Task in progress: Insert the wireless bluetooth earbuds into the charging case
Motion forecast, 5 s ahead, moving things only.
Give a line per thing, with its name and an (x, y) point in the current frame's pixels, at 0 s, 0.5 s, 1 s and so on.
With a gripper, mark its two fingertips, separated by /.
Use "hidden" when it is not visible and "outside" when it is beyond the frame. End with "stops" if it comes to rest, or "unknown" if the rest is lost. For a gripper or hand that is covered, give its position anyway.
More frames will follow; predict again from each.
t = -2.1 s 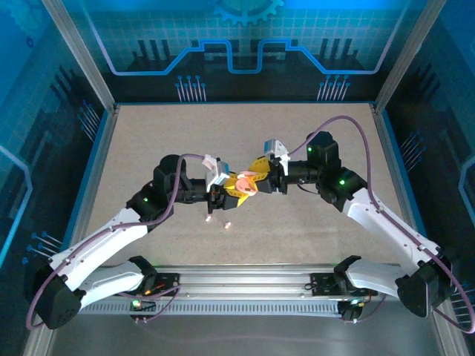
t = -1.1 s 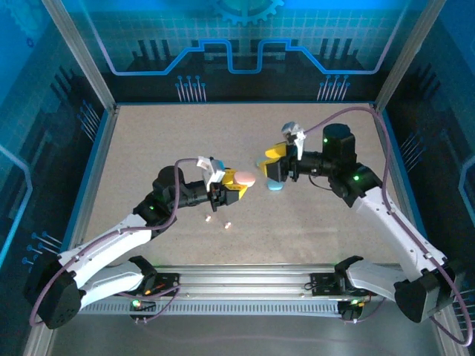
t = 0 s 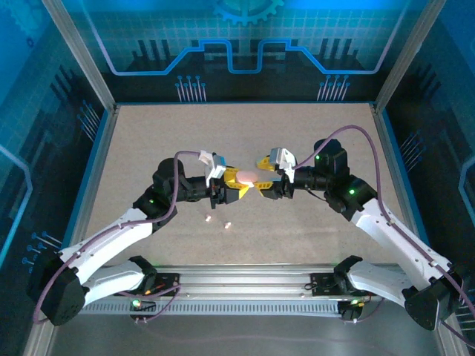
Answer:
pink charging case: (247, 178) (246, 179) (247, 184) (247, 183) (247, 184) (247, 182) (246, 182) (246, 182) (236, 174) (222, 163) (211, 155)
robot's left gripper: (245, 178)/(248, 186) (245, 179)/(247, 188) (246, 183)/(248, 192) (246, 185)/(248, 194) (246, 185)/(248, 195) (247, 182)/(250, 199) (248, 182)/(251, 198) (249, 184)/(251, 194) (248, 183)/(251, 193) (241, 176)/(245, 185) (210, 157)/(218, 164)
robot's right gripper: (255, 183)/(259, 167) (254, 184)/(257, 169) (254, 181)/(258, 166) (252, 177)/(254, 168) (250, 176)/(250, 173) (249, 173)/(250, 171) (249, 173)/(249, 171) (249, 174)/(249, 171) (250, 173)/(253, 164) (263, 155)/(270, 144) (257, 184)/(264, 185)

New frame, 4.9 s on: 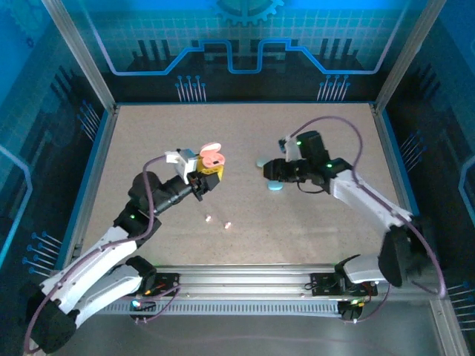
pink earbud: (228, 225) (228, 225) (228, 225) (228, 225) (227, 227) (227, 228) (225, 231) (219, 235) (216, 238) stops
robot's left gripper: (215, 158)/(222, 165) (206, 155)/(214, 163) stops
robot's right gripper: (263, 172)/(270, 172) (220, 205)/(227, 203) (214, 216)/(221, 213) (222, 224)/(228, 222) (224, 229)/(229, 227) (222, 221)/(229, 219) (222, 230)/(228, 228) (219, 235)/(225, 233) (212, 233)/(218, 230) stops

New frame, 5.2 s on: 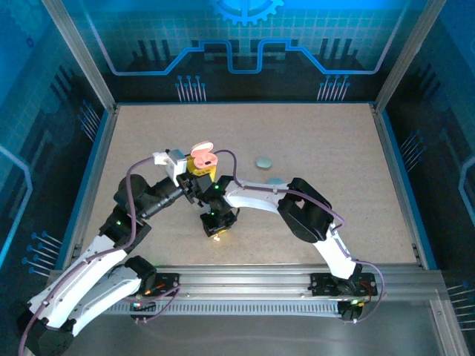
pink earbud: (216, 238) (217, 238) (220, 240) (228, 238) (237, 236) (241, 235) (243, 235) (244, 234) (247, 226) (250, 208) (253, 190)
robot's right gripper: (213, 235)/(219, 232) (212, 236)/(218, 233) (215, 236)/(219, 234) (235, 231)/(240, 229) (234, 232)/(241, 229) (237, 232)/(243, 229) (237, 233)/(243, 230) (240, 231)/(244, 229) (242, 232)/(248, 229) (243, 232)/(248, 229) (247, 205)/(250, 205)

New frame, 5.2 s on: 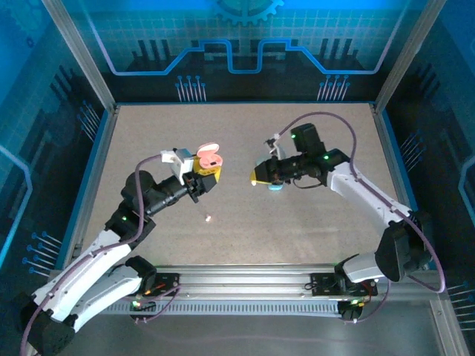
pink charging case: (209, 156) (225, 169) (232, 173) (232, 171) (231, 169) (232, 169) (235, 171) stops
pink earbud: (254, 182) (254, 175) (252, 173) (250, 172) (248, 171) (251, 171) (246, 172) (241, 172) stops
robot's left gripper: (212, 159)/(219, 166) (228, 172)/(233, 181) (235, 176)/(240, 186) (233, 169)/(238, 179) (232, 169)/(238, 179) (232, 169)/(238, 179) (238, 172)/(242, 182) stops
robot's right gripper: (251, 179)/(253, 179) (254, 168)/(254, 169) (250, 166)/(250, 167) (248, 167)/(248, 169) (247, 165)/(248, 167) (250, 165)/(251, 166) (246, 170)/(247, 171) (245, 170)/(246, 171) (242, 171)/(245, 171) (242, 170)/(247, 170) (243, 170)/(250, 170)

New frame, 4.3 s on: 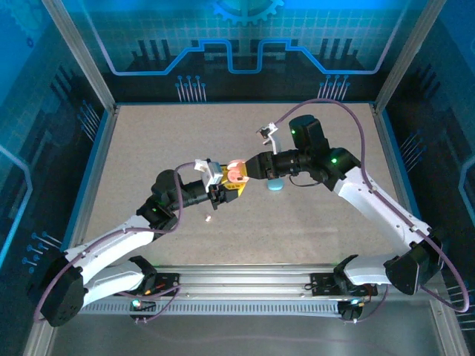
pink charging case: (237, 171) (237, 171) (237, 171) (237, 171) (237, 171) (223, 164) (209, 163) (208, 164) (209, 164) (209, 164) (214, 162)
pink earbud: (240, 171) (241, 171) (242, 171) (242, 172) (242, 174) (228, 168) (215, 166) (214, 167) (215, 167) (215, 167) (220, 166)
pink earbud: (209, 218) (209, 218) (209, 218) (209, 218) (209, 218) (209, 218) (209, 218) (209, 218) (211, 218) (214, 219) (257, 221)
robot's left gripper: (240, 172)/(244, 182) (240, 172)/(244, 182) (240, 172)/(244, 181) (240, 172)/(244, 181) (240, 172)/(245, 182) (227, 164)/(233, 174) (210, 161)/(218, 171) (211, 164)/(218, 174) (211, 164)/(218, 174) (211, 164)/(219, 174) (216, 163)/(223, 173)
robot's right gripper: (242, 171)/(246, 171) (241, 170)/(248, 169) (247, 171)/(252, 170) (247, 172)/(250, 172) (245, 171)/(248, 170) (263, 163)/(269, 164) (217, 198)/(225, 198) (204, 215)/(213, 213) (204, 217)/(211, 215) (209, 216)/(213, 215) (255, 219)/(260, 218)

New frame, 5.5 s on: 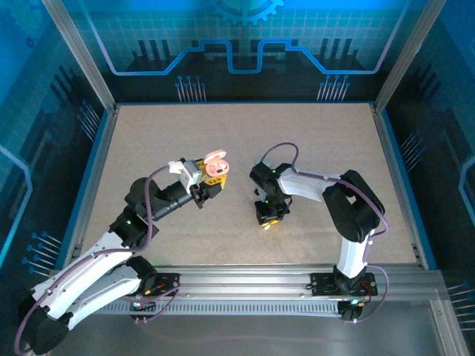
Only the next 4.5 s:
pink charging case: (216, 163) (217, 162) (217, 162) (217, 162) (217, 162) (217, 162) (218, 162) (220, 160) (229, 163) (239, 165)
pink earbud: (222, 167) (223, 166) (223, 166) (223, 165) (223, 165) (223, 165) (224, 165) (226, 163) (232, 166) hidden
pink earbud: (267, 227) (263, 228) (260, 227) (257, 227) (256, 227) (256, 227) (254, 211) (252, 178) (250, 170) (242, 172)
robot's left gripper: (218, 164)/(225, 173) (219, 163)/(226, 173) (220, 163)/(226, 172) (220, 163)/(226, 172) (219, 163)/(226, 172) (219, 163)/(226, 172) (218, 162)/(225, 171) (221, 161)/(228, 170) (229, 165)/(236, 173) (241, 165)/(248, 175)
robot's right gripper: (264, 224)/(270, 223) (259, 224)/(266, 223) (255, 224)/(261, 223) (252, 222)/(260, 221) (252, 224)/(258, 223) (254, 225)/(258, 224) (250, 201)/(253, 201) (251, 171)/(252, 174) (250, 162)/(251, 164) (242, 168)/(243, 169)

